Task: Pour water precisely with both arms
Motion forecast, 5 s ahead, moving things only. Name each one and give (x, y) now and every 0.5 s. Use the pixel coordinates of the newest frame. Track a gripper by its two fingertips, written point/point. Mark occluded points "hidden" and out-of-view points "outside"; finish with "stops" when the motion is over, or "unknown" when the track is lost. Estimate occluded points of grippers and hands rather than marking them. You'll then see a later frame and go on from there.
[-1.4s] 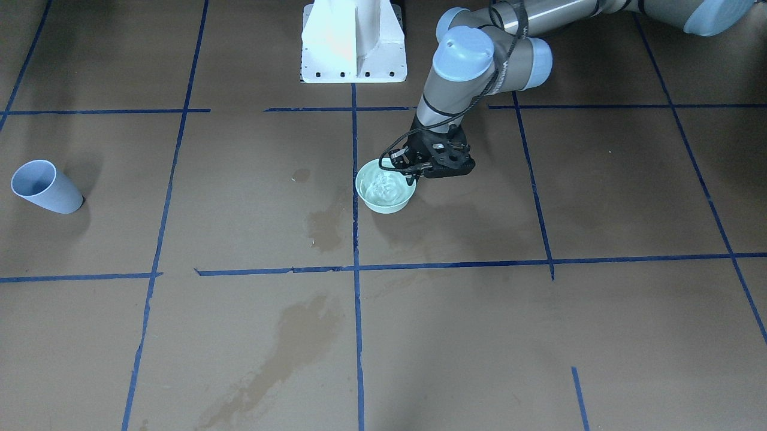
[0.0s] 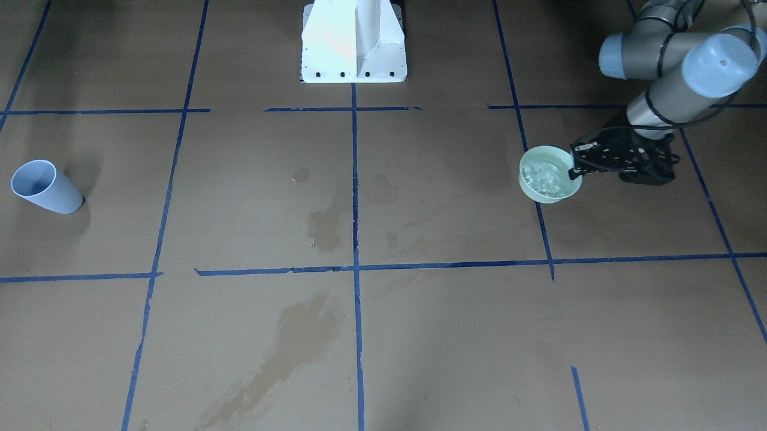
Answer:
pale green bowl: (549, 175) (598, 180) (621, 180) (628, 178) stops
robot's left gripper: (576, 177)/(575, 177) (626, 184)/(625, 184) (647, 184)/(646, 184) (651, 181)/(650, 180) (652, 181)/(651, 180) (653, 181)/(651, 181) (655, 182)/(650, 181) (670, 183)/(650, 180) (751, 174)/(713, 170) outside/(755, 151) outside

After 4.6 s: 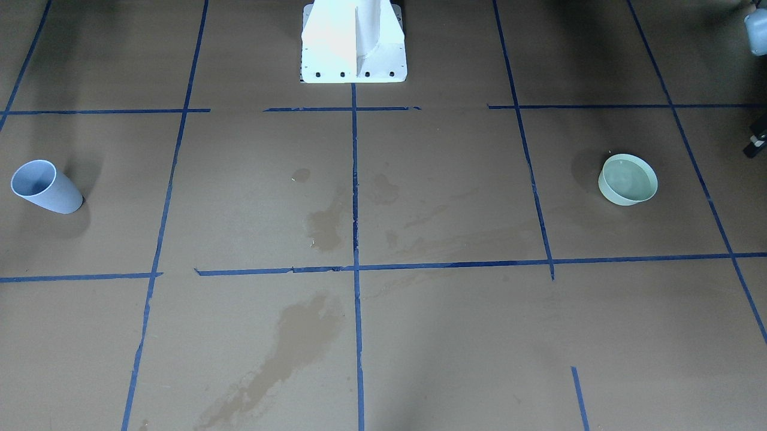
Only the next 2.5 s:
robot's left gripper: outside/(757, 148) outside outside outside/(766, 118) outside/(764, 116) outside/(763, 112)

